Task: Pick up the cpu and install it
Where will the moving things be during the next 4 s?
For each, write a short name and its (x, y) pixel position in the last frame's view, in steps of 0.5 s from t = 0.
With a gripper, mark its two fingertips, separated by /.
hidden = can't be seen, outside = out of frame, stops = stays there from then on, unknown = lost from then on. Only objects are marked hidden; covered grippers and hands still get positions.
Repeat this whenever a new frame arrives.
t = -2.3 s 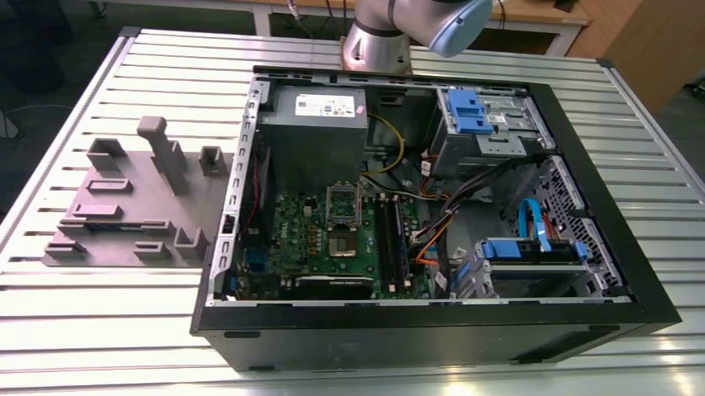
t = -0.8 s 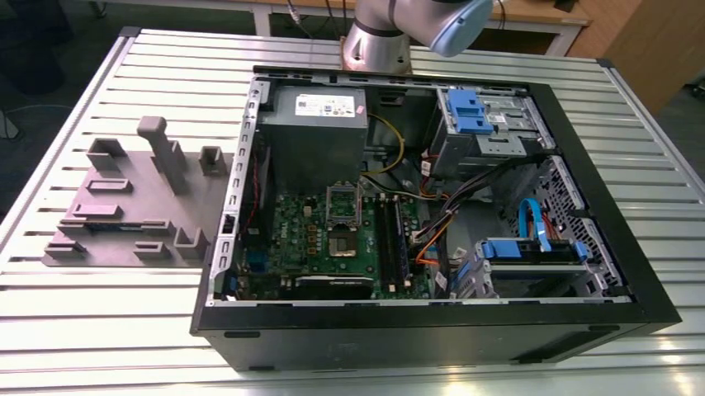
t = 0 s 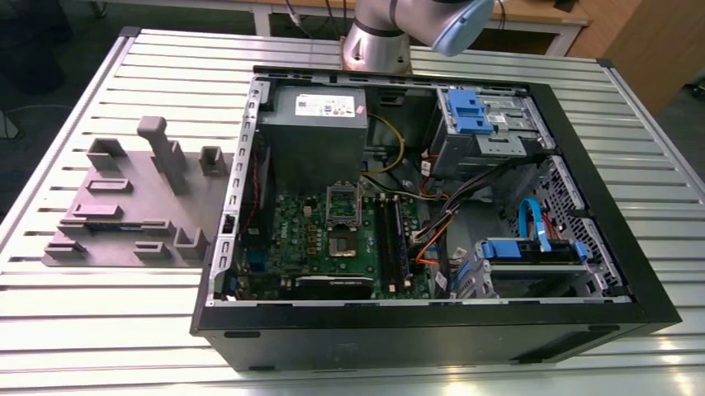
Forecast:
square silver CPU: hidden (18, 4) (42, 11) (81, 23) (118, 35) (154, 48) (192, 61) (222, 71) (242, 78)
gripper: (14, 1)/outside (44, 14)/outside (83, 27)/(28, 21) (121, 39)/(68, 34) (155, 50)/(105, 46) (188, 61)/(140, 57) (219, 72)/(173, 67) (248, 81)/(203, 77) (275, 90)/(232, 86)

